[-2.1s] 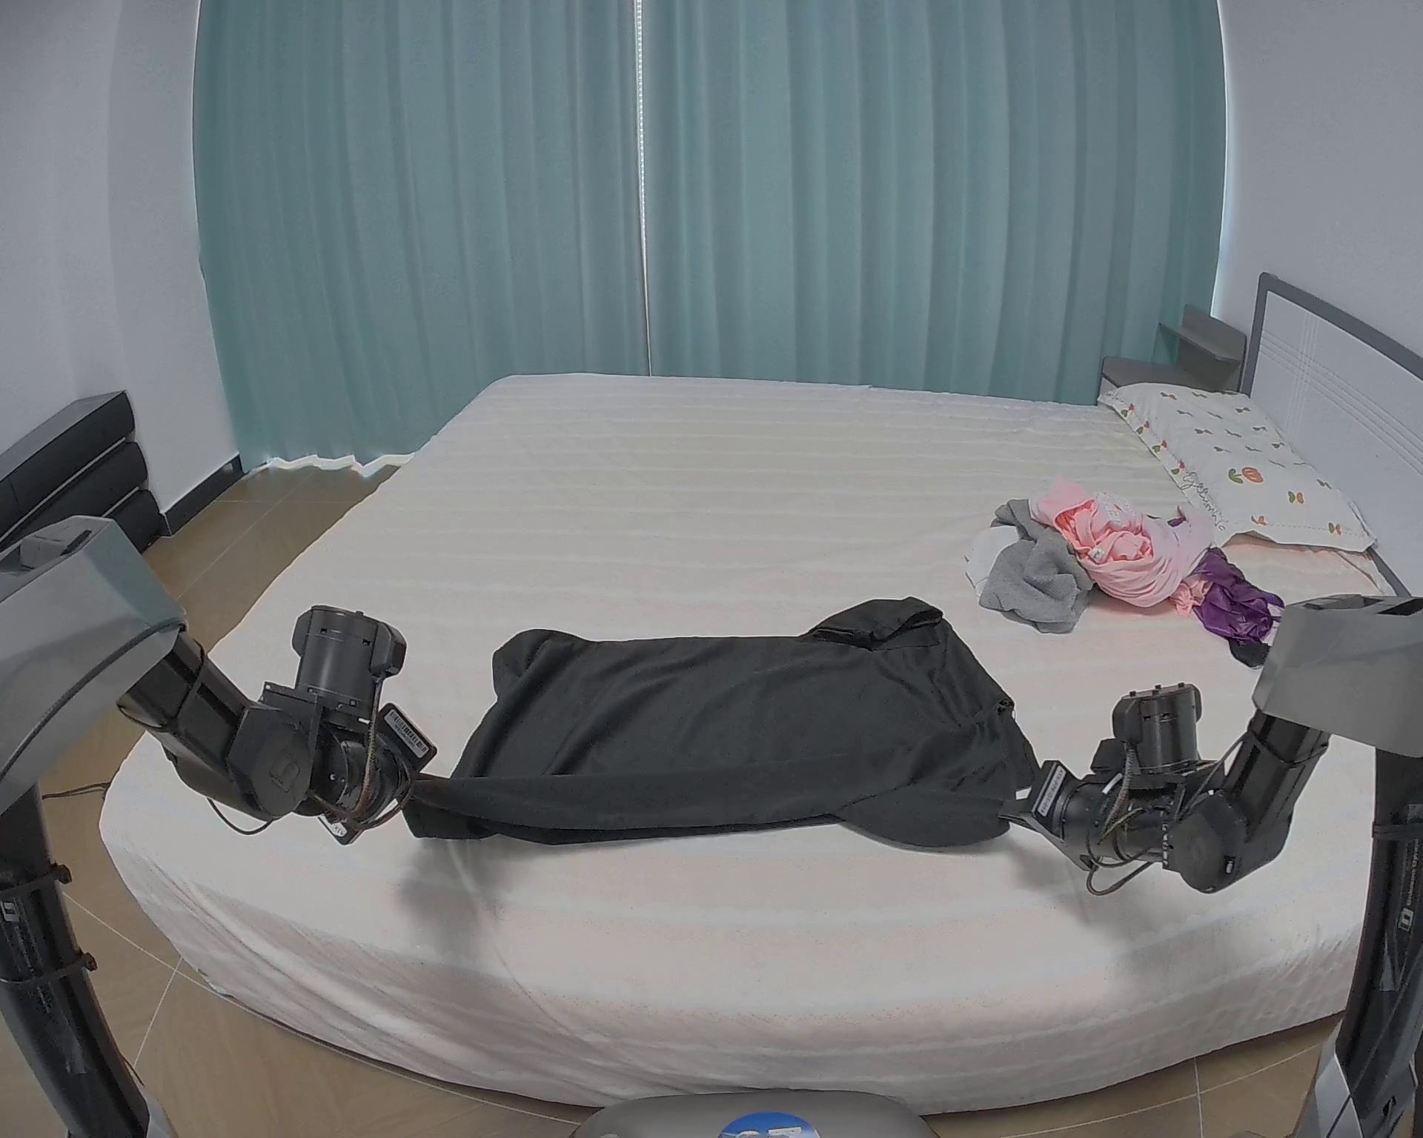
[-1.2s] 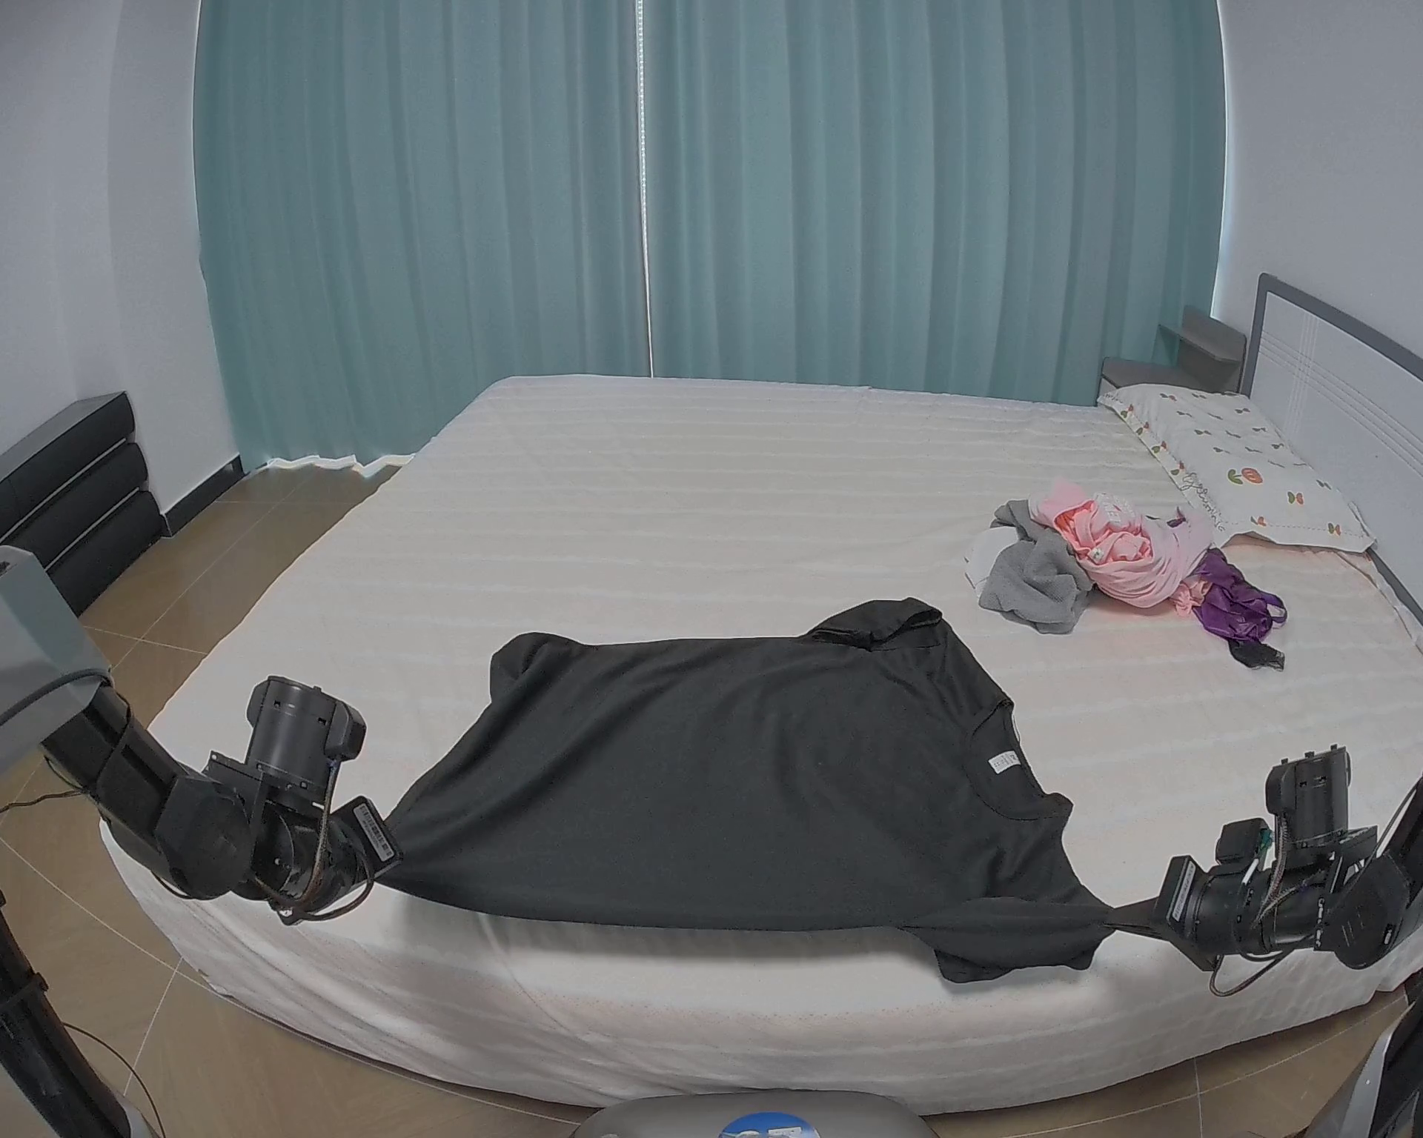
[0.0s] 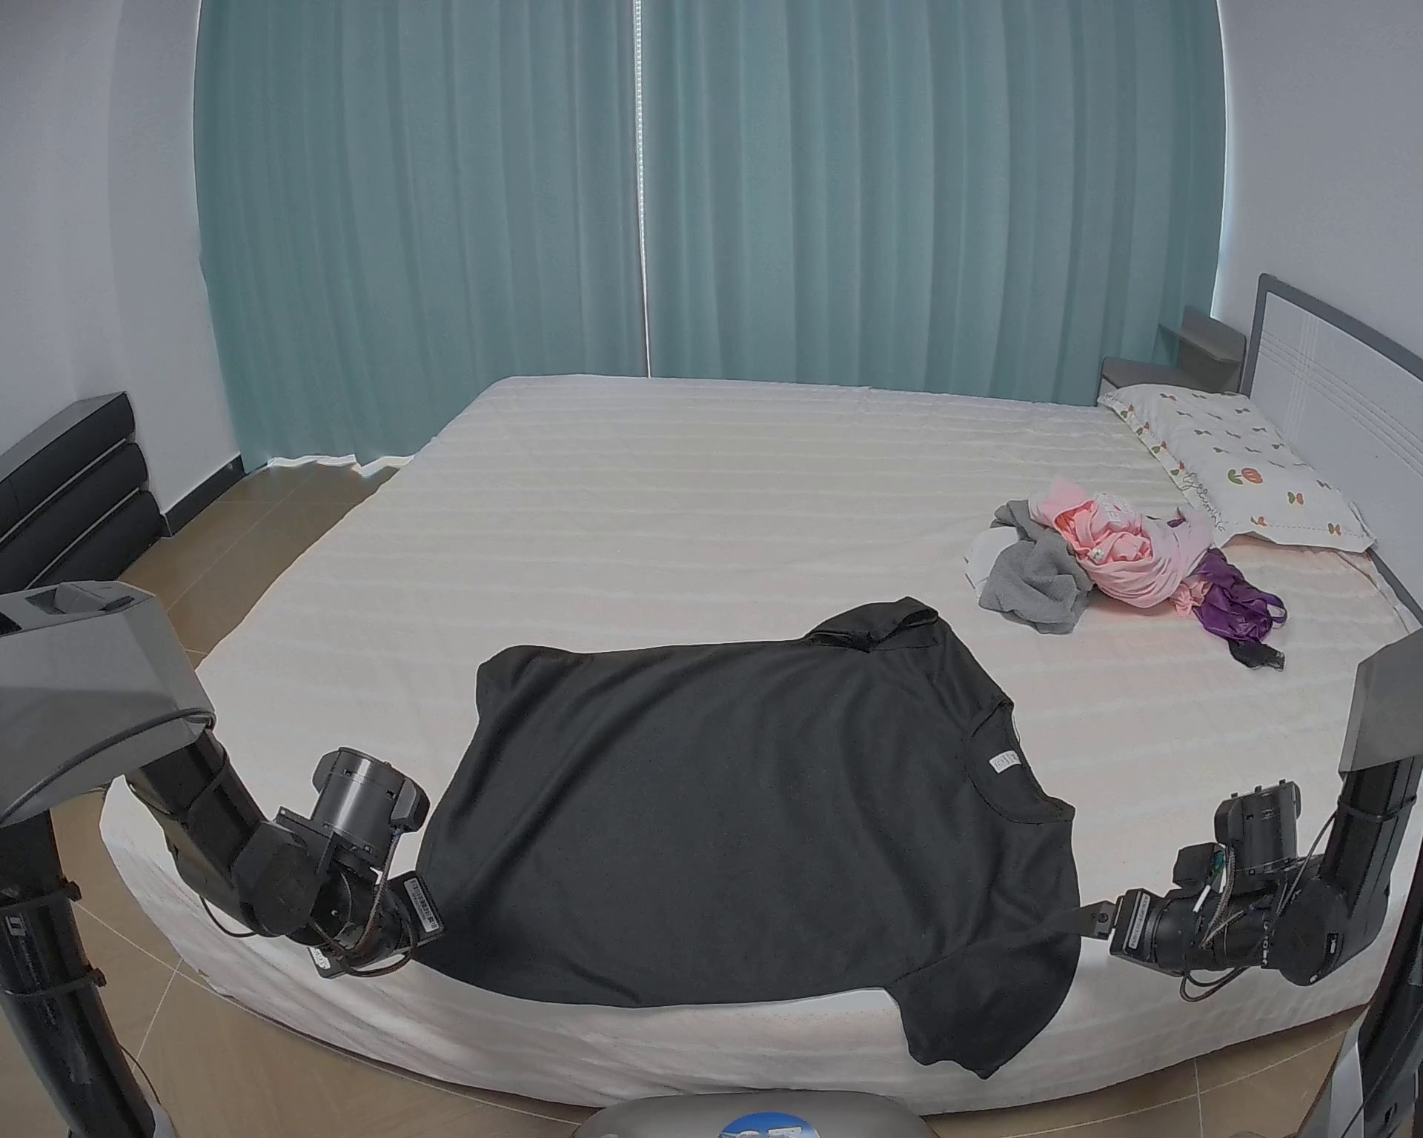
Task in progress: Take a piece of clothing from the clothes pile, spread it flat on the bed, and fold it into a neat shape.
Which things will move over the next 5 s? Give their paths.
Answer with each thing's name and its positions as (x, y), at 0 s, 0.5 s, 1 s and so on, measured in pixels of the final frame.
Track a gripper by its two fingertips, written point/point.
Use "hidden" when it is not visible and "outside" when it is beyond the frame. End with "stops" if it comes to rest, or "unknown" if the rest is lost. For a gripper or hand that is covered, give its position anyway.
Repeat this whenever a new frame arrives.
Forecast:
black T-shirt: (765, 827) (765, 827) (767, 825) (766, 827) (765, 829) (765, 829) (785, 829) (789, 865) (789, 889) stops
robot's left gripper: (397, 935)/(403, 933) (398, 937)/(403, 935) (398, 939)/(403, 937) (401, 937)/(406, 935) (362, 932)/(454, 890) (350, 899)/(440, 844) (360, 891)/(448, 831) (376, 882)/(463, 820) (404, 840)/(486, 773) (449, 736)/(525, 673) (465, 717)/(530, 660)
robot's right gripper: (1051, 925)/(1115, 950) (1036, 901)/(1090, 923) (1089, 930)/(1092, 931) (1103, 940)/(1106, 942) (1066, 888)/(1122, 923) (1064, 866)/(1114, 913) (1059, 868)/(1109, 915) (1050, 872)/(1102, 918) (1048, 877)/(1100, 922) (1042, 883)/(1095, 928) (1038, 884)/(1090, 931)

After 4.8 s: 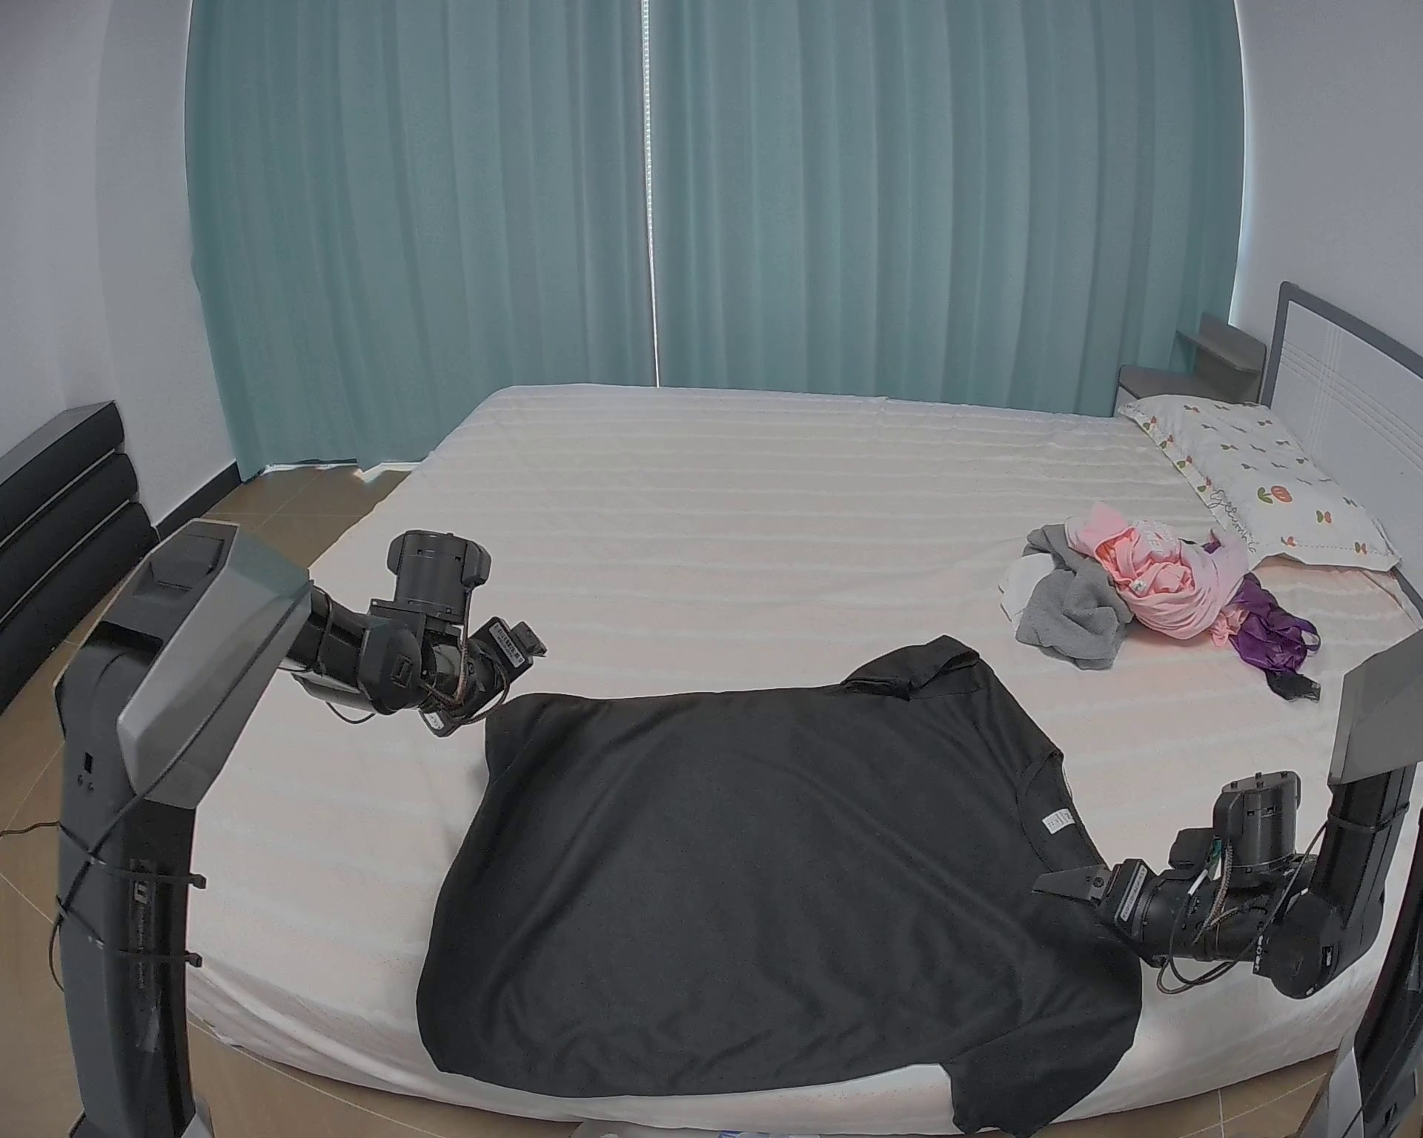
black T-shirt: (789, 889) (789, 889) (789, 889) (785, 885) (783, 882) (783, 882) (783, 882) (783, 882) (781, 878) (784, 861) (789, 846)
robot's left gripper: (464, 708)/(535, 650) (476, 725)/(537, 670) (501, 703)/(505, 699) (489, 661)/(492, 657) (480, 646)/(483, 643) (476, 651)/(480, 648) (475, 658)/(479, 654) (477, 663)/(481, 659) (477, 658)/(481, 654) (472, 628)/(476, 625) (478, 607)/(481, 603)
robot's right gripper: (1039, 885)/(1092, 930) (1037, 885)/(1089, 933) (1036, 888)/(1088, 935) (1033, 842)/(1083, 890) (1002, 725)/(1053, 776) (984, 667)/(1037, 720) (989, 657)/(1039, 708) (987, 674)/(1039, 719) (1020, 687)/(1023, 690) (1058, 648)/(1061, 651) (1078, 619)/(1080, 622)

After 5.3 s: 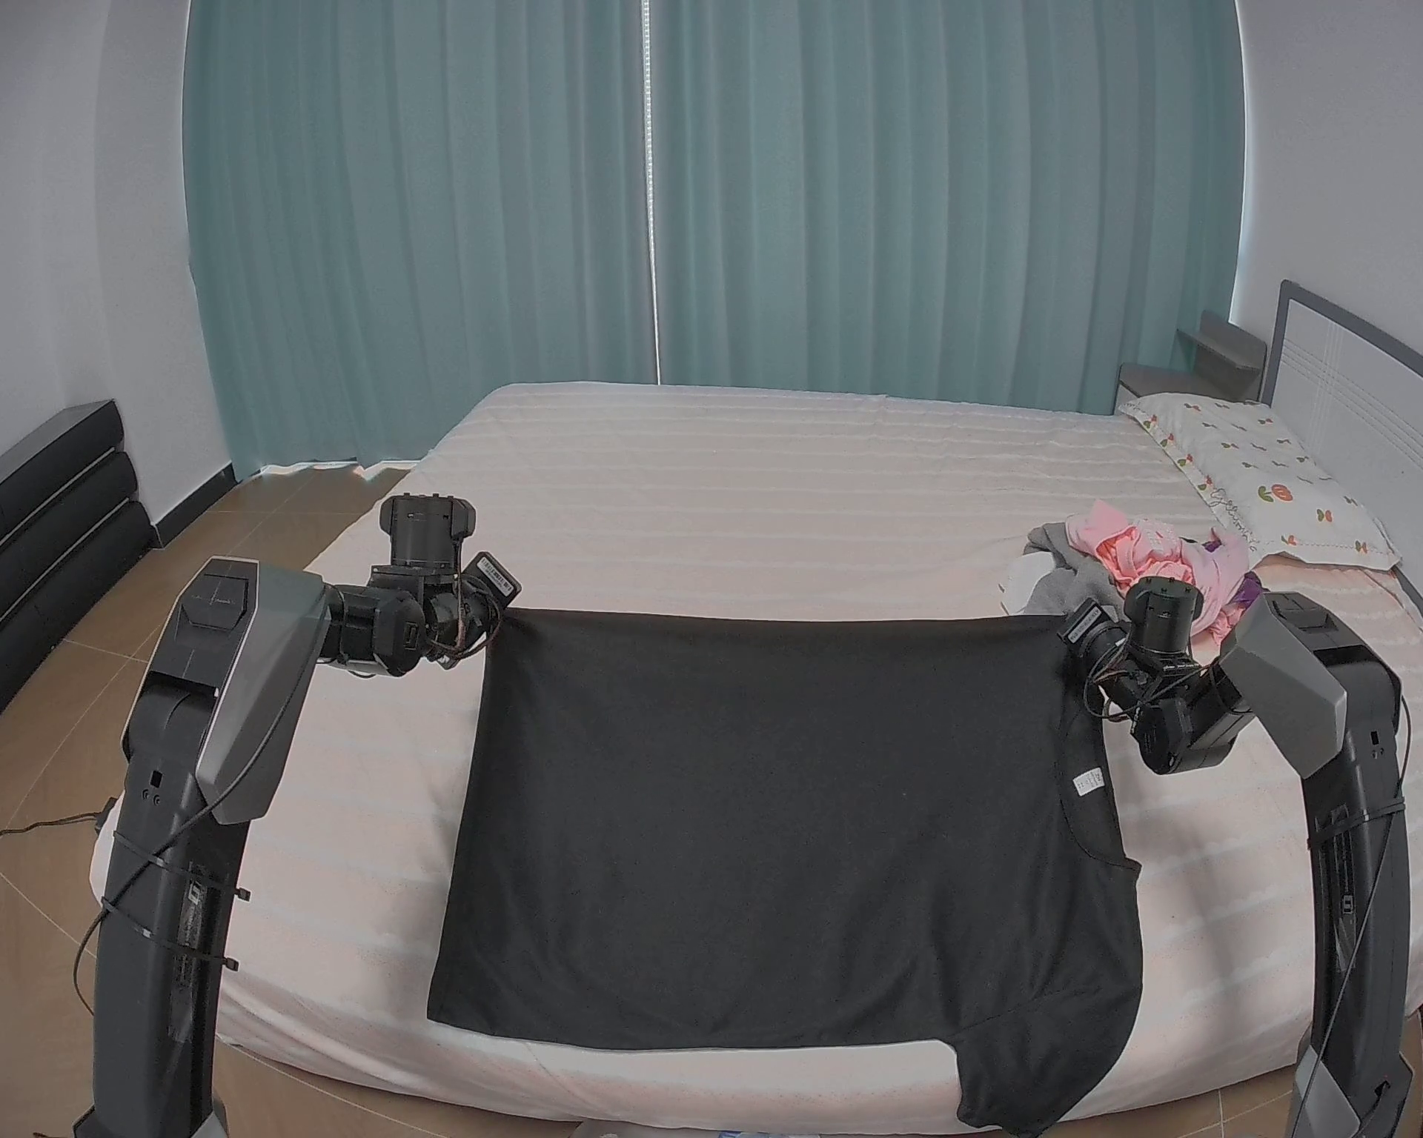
robot's left gripper: (489, 605)/(492, 601) (497, 646)/(501, 642) (491, 675)/(518, 646) (444, 716)/(506, 653) (398, 817)/(475, 745) (432, 887)/(508, 813) (446, 907)/(522, 835) (440, 953)/(519, 890) (412, 987)/(502, 947) (416, 971)/(503, 933) (434, 967)/(440, 965)
robot's right gripper: (1076, 623)/(1078, 625) (1056, 655)/(1059, 658) (1038, 650)/(1071, 682) (1041, 674)/(1090, 724) (1050, 799)/(1103, 846) (1058, 853)/(1110, 900) (1053, 867)/(1106, 914) (1050, 875)/(1104, 920) stops

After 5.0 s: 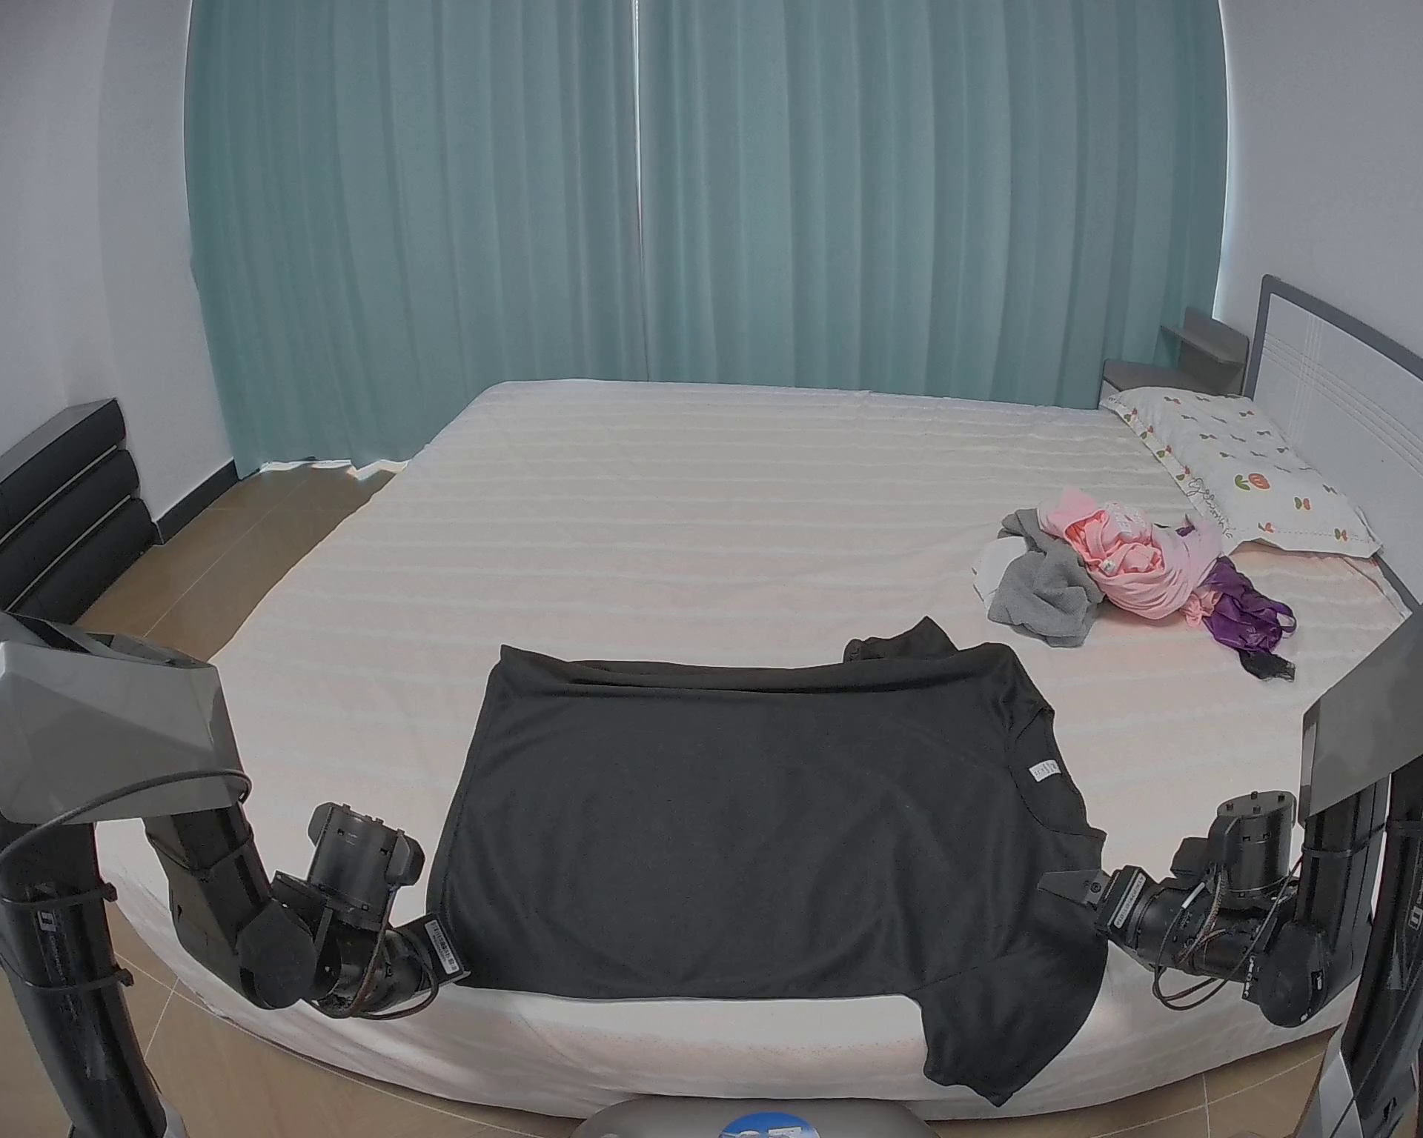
robot's left gripper: (437, 968)/(442, 965) (417, 941)/(422, 939) (416, 933)/(421, 930) (417, 930)/(422, 927) stops
robot's right gripper: (1045, 883)/(1099, 927) (1060, 888)/(1118, 929) (1066, 902)/(1120, 937) (1095, 890)/(1099, 892) (1091, 839)/(1094, 841) (1070, 866)/(1123, 908) (1067, 881)/(1103, 909) (1081, 828)/(1084, 830) (1061, 794)/(1101, 830) (1060, 858)/(1112, 895) (1041, 919)/(1096, 948)

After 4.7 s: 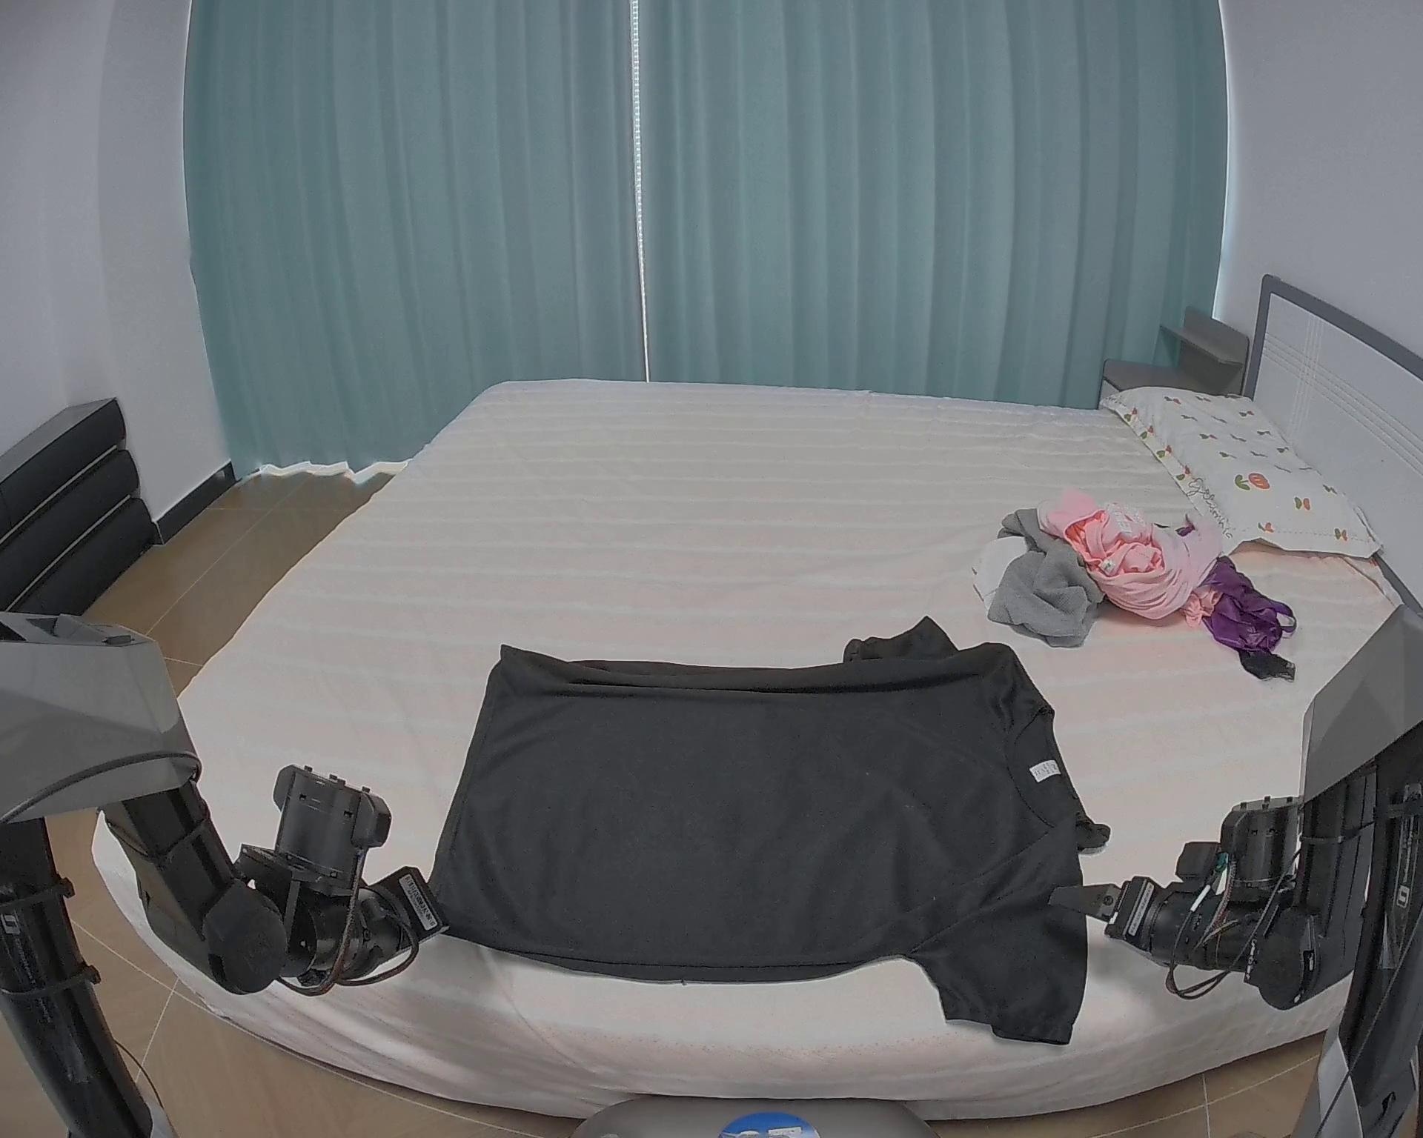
black T-shirt: (774, 820) (774, 820) (774, 820) (774, 820) (778, 816) (778, 813) (780, 825) (780, 839) (781, 860) (782, 879) (781, 882)
robot's left gripper: (416, 920)/(421, 917) (417, 919)/(422, 916) (417, 918)/(422, 916) (416, 918)/(421, 915) (408, 897)/(413, 894) (394, 915)/(399, 913) (377, 937)/(382, 935) (372, 964)/(378, 963) (362, 1000)/(368, 999) (359, 1026)/(366, 1026) (345, 1043)/(352, 1043)
robot's right gripper: (1056, 894)/(1109, 926) (1029, 914)/(1084, 942) (1024, 919)/(1078, 943) (1071, 926)/(1074, 927) (1100, 911)/(1103, 913) (1114, 927)/(1117, 928) (1131, 955)/(1134, 957) (1156, 965)/(1159, 966) (1163, 991)/(1167, 992) (1185, 1000)/(1189, 1000) (1187, 999)/(1191, 999)

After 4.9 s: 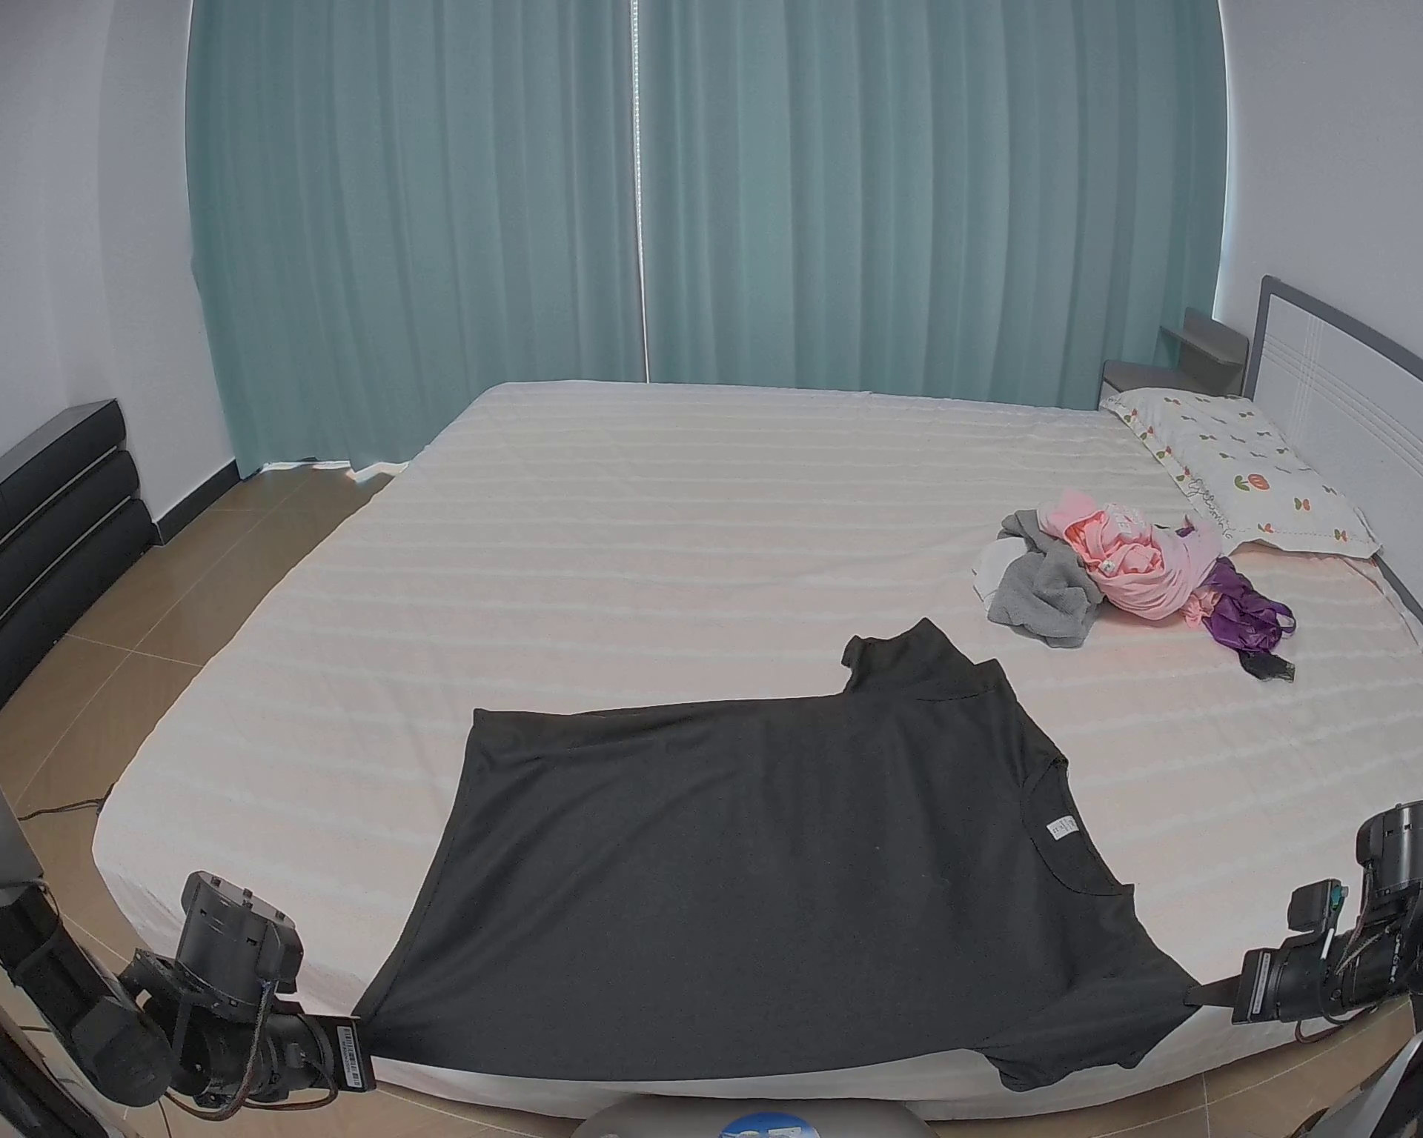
black T-shirt: (780, 885) (783, 874) (779, 851) (776, 835) stops
robot's left gripper: (350, 1040)/(357, 1040) (350, 987)/(356, 987) (365, 890)/(371, 889) (369, 878)/(375, 877) (388, 861)/(394, 859) (417, 848)/(422, 846) (432, 849)/(438, 847) (393, 860)/(479, 829) (373, 863)/(459, 815) (380, 872)/(467, 818) (391, 865)/(477, 807)
robot's right gripper: (1190, 997)/(1193, 997) (1187, 987)/(1190, 987) (1177, 900)/(1180, 900) (1158, 856)/(1161, 857) (1146, 835)/(1150, 836) (1119, 838)/(1123, 839) (1097, 837)/(1100, 838) (1060, 815)/(1119, 845) (1058, 774)/(1112, 810) (1053, 803)/(1106, 844) (1053, 806)/(1107, 846)

